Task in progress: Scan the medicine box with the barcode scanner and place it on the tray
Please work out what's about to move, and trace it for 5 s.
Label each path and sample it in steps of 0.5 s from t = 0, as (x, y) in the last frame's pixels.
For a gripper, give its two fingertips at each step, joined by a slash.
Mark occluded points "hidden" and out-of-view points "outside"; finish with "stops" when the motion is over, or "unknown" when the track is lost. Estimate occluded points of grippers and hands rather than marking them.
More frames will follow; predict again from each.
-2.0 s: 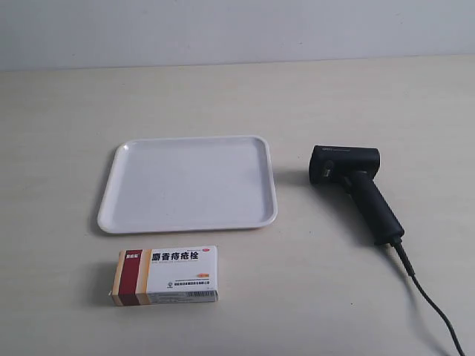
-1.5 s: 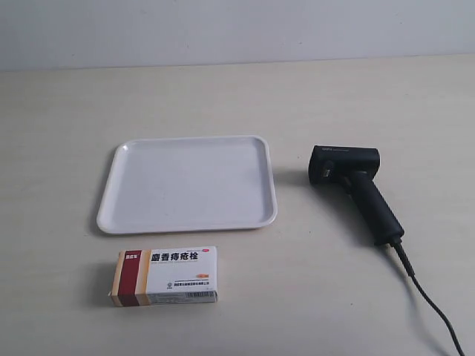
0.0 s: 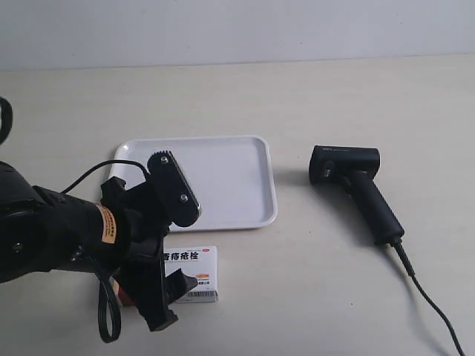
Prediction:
white and red medicine box: (165, 276) (165, 276) (165, 276) (160, 248) (152, 203) (146, 177) (146, 178) (148, 176) (150, 177) (151, 178) (172, 170)
black handheld barcode scanner: (357, 190) (357, 190) (357, 190) (357, 190) (357, 190) (357, 190) (357, 188) (359, 177) (362, 166) (364, 155) (352, 170)
robot's left gripper: (167, 228)/(189, 288) (175, 223)/(196, 275) (175, 222)/(182, 298) (178, 248)/(182, 295) (160, 145)/(176, 188) (151, 164)/(161, 204) (152, 162)/(163, 201) (153, 155)/(164, 194) (151, 158)/(160, 198) (161, 160)/(169, 201) (171, 154)/(189, 184)
robot's right gripper: outside outside outside outside outside (375, 174)/(420, 178) (340, 179)/(377, 173) (344, 148)/(381, 135) (344, 150)/(379, 130) (344, 148)/(378, 129) (336, 161)/(372, 155)

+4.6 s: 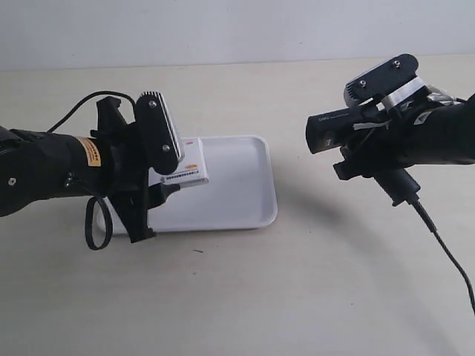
white and red medicine box: (157, 167) (176, 171) (183, 173) (182, 177) stops
black handheld barcode scanner: (364, 151) (349, 175) (345, 179) (346, 183) stops
robot's left gripper: (165, 150)/(175, 190) (174, 156)/(194, 184) (180, 160)/(203, 183) (166, 112)/(209, 158) (68, 50)/(72, 52) (7, 203)/(10, 205) outside outside stops
robot's right gripper: (345, 145)/(381, 128) (333, 165)/(369, 159) (331, 169)/(367, 170) (326, 165)/(374, 167) (371, 77)/(379, 77) outside outside outside outside outside (469, 197)/(470, 197)

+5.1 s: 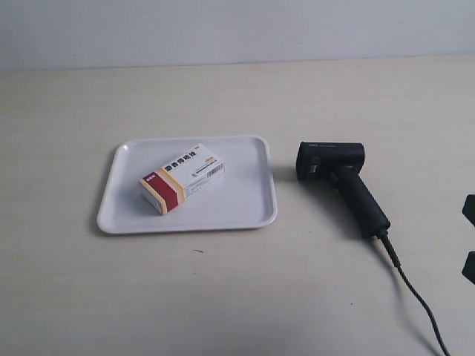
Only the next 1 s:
robot's right gripper: (470, 196)/(471, 196) outside outside

